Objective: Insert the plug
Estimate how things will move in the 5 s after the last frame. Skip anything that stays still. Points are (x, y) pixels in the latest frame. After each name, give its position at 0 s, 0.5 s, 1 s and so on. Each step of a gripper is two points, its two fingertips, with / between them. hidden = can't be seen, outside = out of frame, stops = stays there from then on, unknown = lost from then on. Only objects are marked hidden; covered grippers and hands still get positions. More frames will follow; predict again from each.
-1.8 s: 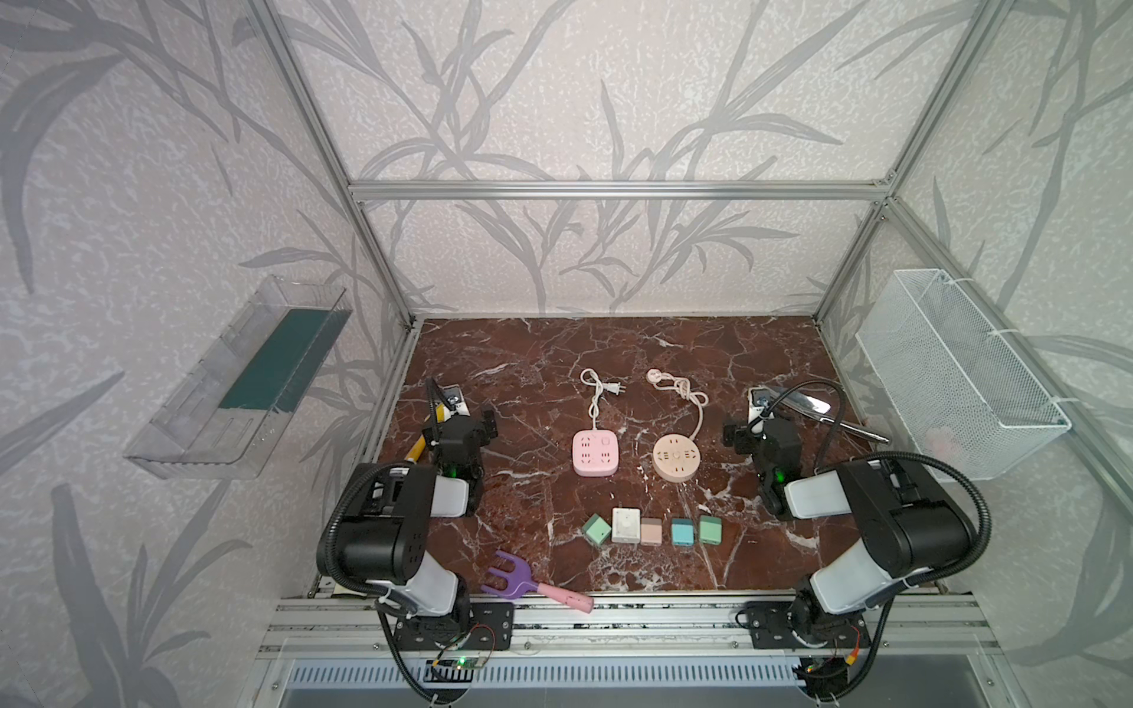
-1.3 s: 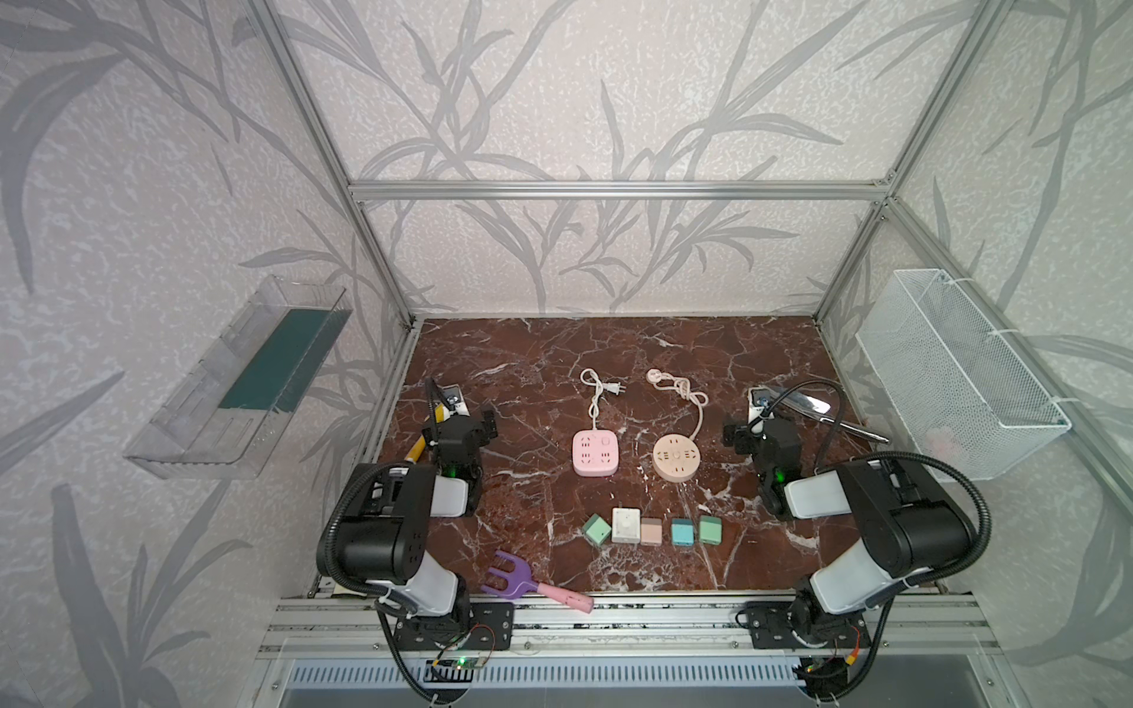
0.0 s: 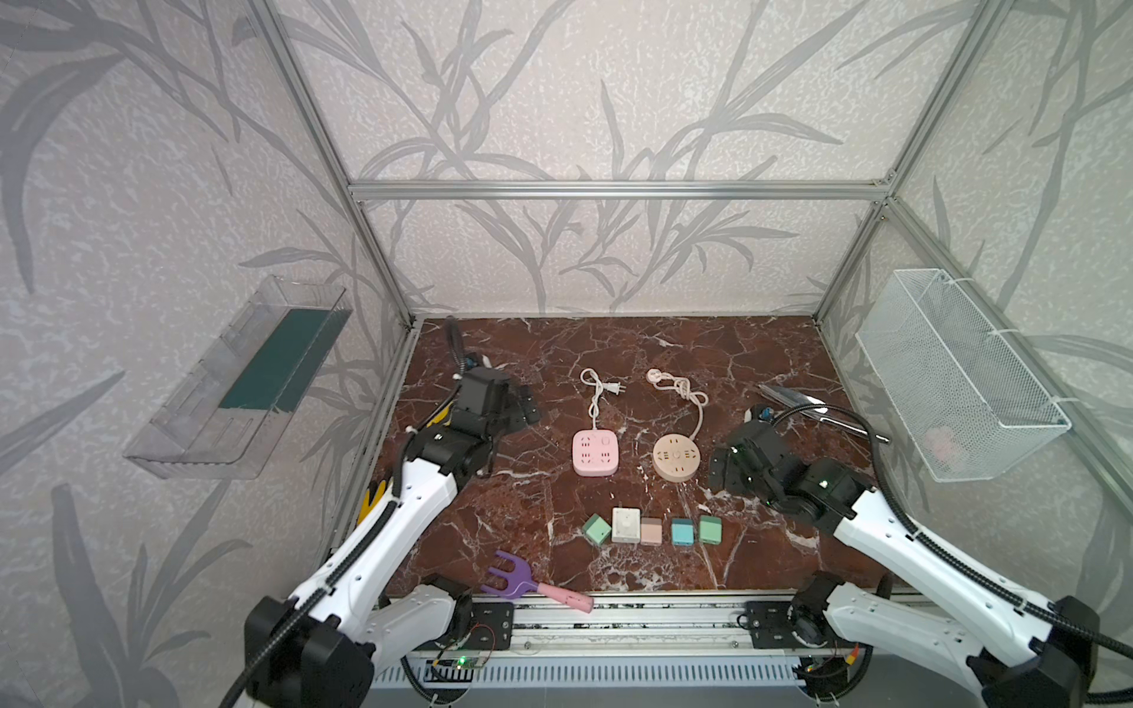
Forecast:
green plug adapter: (710, 529) hidden hidden hidden hidden hidden hidden hidden (655, 501) (643, 501) (629, 498)
left gripper: (533, 421)/(528, 389) (555, 445)/(552, 411) (576, 468)/(576, 433) (585, 474)/(585, 439) (589, 474)/(589, 440) (590, 474)/(590, 441) (592, 474)/(592, 441) (592, 480)/(593, 447) (602, 491)/(605, 465) (605, 504)/(611, 482) (611, 502)/(616, 482)
right gripper: (713, 489)/(719, 453) (706, 513)/(709, 480) (699, 537)/(699, 506) (702, 543)/(702, 514) (703, 542)/(703, 515) (705, 540)/(705, 517) (706, 540)/(706, 518) (701, 536)/(700, 514) (675, 522)/(669, 499) (646, 515)/(647, 490) (631, 512)/(638, 487)

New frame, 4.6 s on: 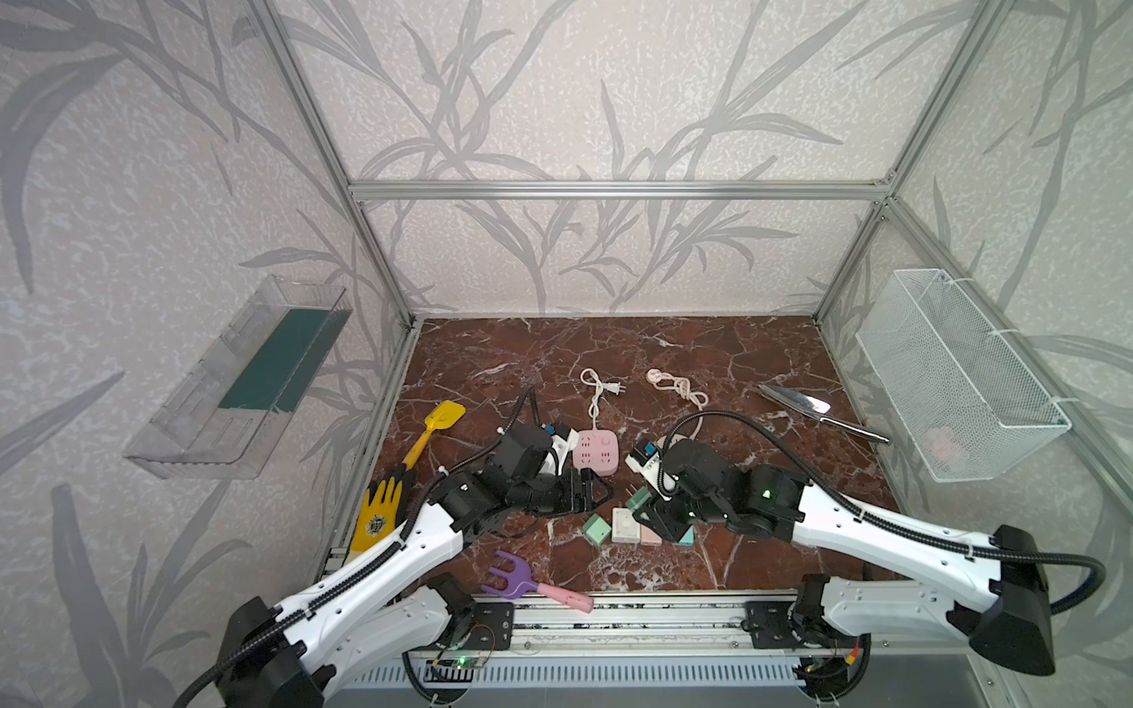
green plug adapter: (639, 501) (627, 497) (625, 497) (622, 497) (620, 495) (614, 475) (620, 433) (631, 424) stops
left gripper: (604, 506)/(611, 485) (612, 501)/(618, 481) (616, 497)/(621, 481) (619, 499)/(625, 485) (615, 497)/(623, 483) (606, 481)/(616, 464) (609, 445)/(618, 423) (618, 438)/(627, 415) stops
right gripper: (641, 515)/(646, 490) (628, 512)/(635, 487) (625, 510)/(632, 487) (622, 510)/(629, 487) (622, 508)/(628, 485) (638, 498)/(631, 479) (650, 478)/(639, 457) (635, 462)/(630, 442) (635, 452)/(632, 431) (639, 439)/(641, 421) (639, 437)/(645, 420)

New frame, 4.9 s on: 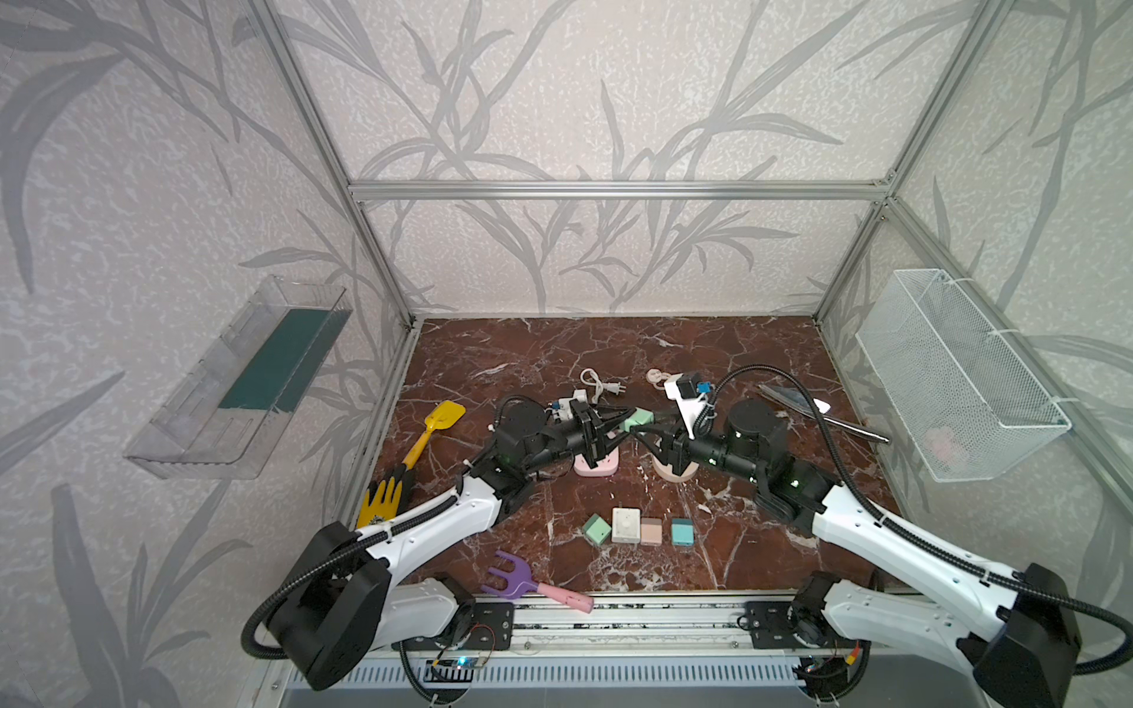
green plug adapter: (637, 421) (641, 424) (669, 418) (680, 421) (680, 427) stops
left gripper: (627, 435)/(635, 412) (612, 442)/(621, 395) (579, 466)/(581, 428) (571, 483)/(572, 448) (583, 490)/(584, 455) (591, 494)/(592, 458) stops
right gripper: (639, 437)/(644, 419) (641, 437)/(651, 421) (666, 428)/(674, 410) (674, 427)/(686, 414) (671, 428)/(690, 423) (669, 429)/(692, 429) stops

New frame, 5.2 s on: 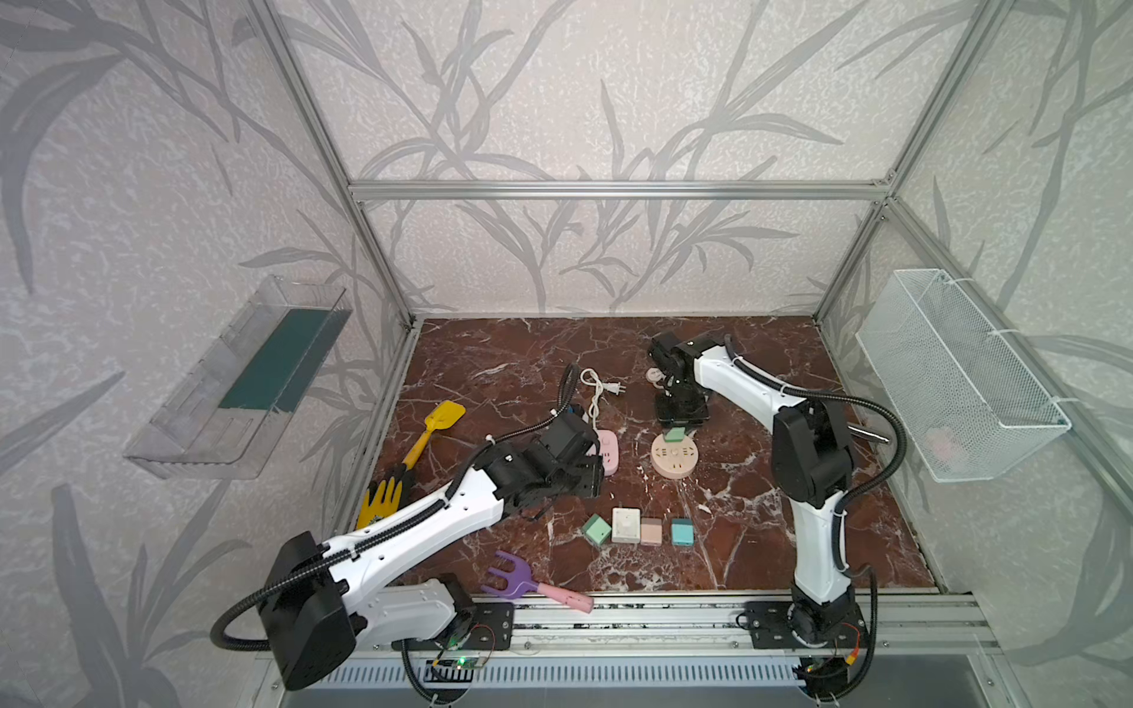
left gripper: (598, 496)/(602, 458) (602, 496)/(606, 458) (604, 496)/(607, 458) (603, 495)/(606, 458) (601, 494)/(604, 458) (598, 494)/(601, 458) (594, 502)/(598, 466) (590, 514)/(594, 479) (591, 521)/(594, 486) (596, 519)/(600, 484) (599, 516)/(603, 481)
right gripper: (662, 430)/(687, 430) (662, 431)/(687, 431) (662, 433)/(687, 433) (664, 431)/(689, 431) (668, 424)/(693, 424) (668, 420)/(696, 420) (669, 450)/(697, 450) (671, 504)/(695, 504) (673, 537)/(694, 537) stops

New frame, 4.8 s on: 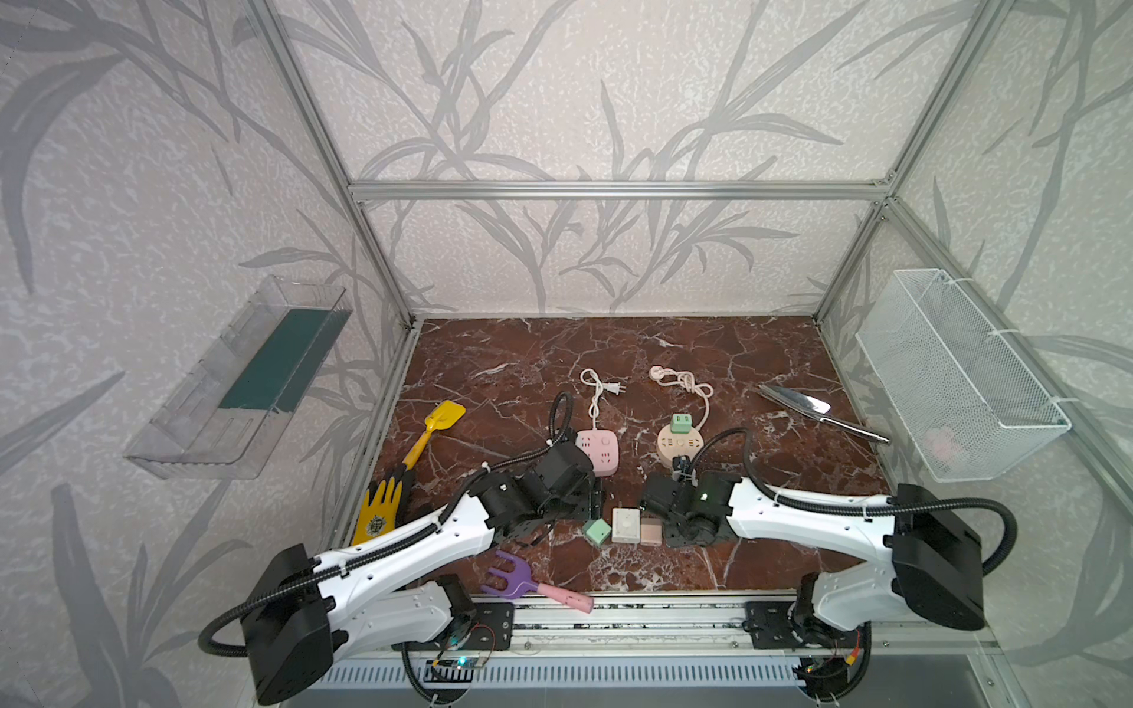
teal plug adapter: hidden hidden hidden hidden (641, 497) (640, 497) (639, 497) (636, 496) hidden (616, 469) (613, 435)
left gripper: (598, 517)/(602, 481) (600, 514)/(605, 480) (603, 512)/(608, 478) (615, 506)/(619, 472) (622, 503)/(624, 470) (627, 495)/(632, 469) (631, 491)/(638, 470) (631, 490)/(640, 473) (617, 489)/(627, 473) (607, 478)/(619, 460) (600, 446)/(609, 424)
right gripper: (669, 536)/(694, 536) (669, 536)/(694, 536) (666, 531)/(687, 527) (649, 515)/(654, 493) (642, 511)/(647, 488) (640, 510)/(646, 487) (639, 510)/(646, 487) (636, 508)/(644, 485) (620, 500)/(627, 479) (630, 481)/(627, 461) (641, 454)/(634, 435)

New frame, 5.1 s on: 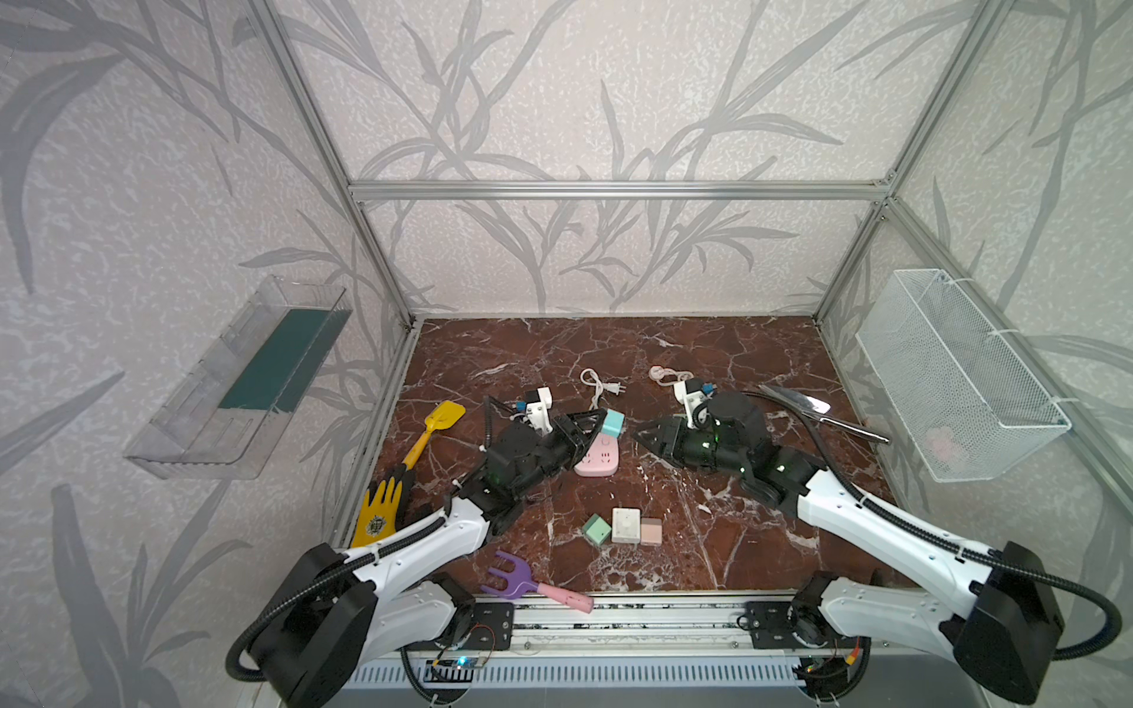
teal plug adapter: (612, 423) (616, 407) (618, 399) (619, 398) (620, 397) (639, 405) (662, 415) (684, 424) (693, 430) stops
left gripper: (598, 435)/(605, 412) (601, 420)/(609, 397) (603, 413)/(612, 389) (607, 411)/(614, 388) (606, 409)/(613, 385) (589, 422)/(594, 393) (571, 438)/(573, 405) (583, 465)/(583, 434) (603, 467)/(602, 436) stops
right gripper: (643, 446)/(635, 428) (633, 424)/(629, 406) (629, 415)/(628, 397) (627, 411)/(627, 392) (625, 408)/(628, 390) (645, 416)/(648, 396) (667, 425)/(670, 404) (685, 434)/(687, 412) (691, 437)/(698, 422) (688, 436)/(703, 430) (690, 438)/(707, 433)

